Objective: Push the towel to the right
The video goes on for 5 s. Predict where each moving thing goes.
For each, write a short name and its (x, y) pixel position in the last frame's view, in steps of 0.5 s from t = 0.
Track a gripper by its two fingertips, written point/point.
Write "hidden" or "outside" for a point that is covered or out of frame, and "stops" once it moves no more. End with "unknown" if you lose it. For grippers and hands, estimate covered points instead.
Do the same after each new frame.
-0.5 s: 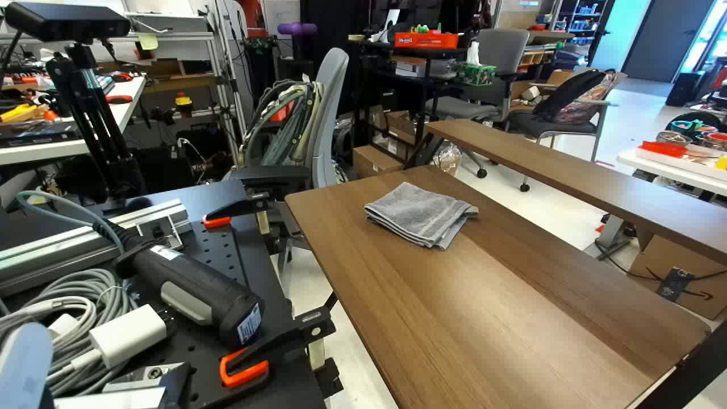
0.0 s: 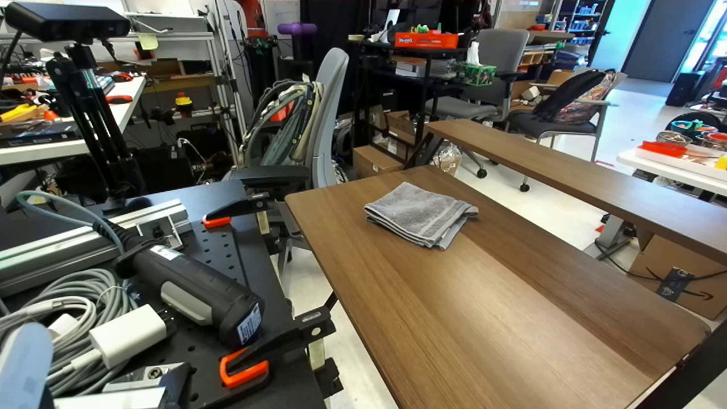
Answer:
folded gray towel: (421, 215) (421, 215) (421, 215) (421, 215) (421, 215) (421, 215) (421, 215) (421, 215) (432, 222) (457, 244) (486, 271)
robot gripper: outside outside outside (357, 126)/(339, 106) (375, 148)/(359, 127) (394, 169)/(379, 149) (409, 191)/(397, 169) (420, 214)/(408, 190) (439, 232)/(424, 206) (465, 258)/(448, 226) (494, 287)/(474, 248)

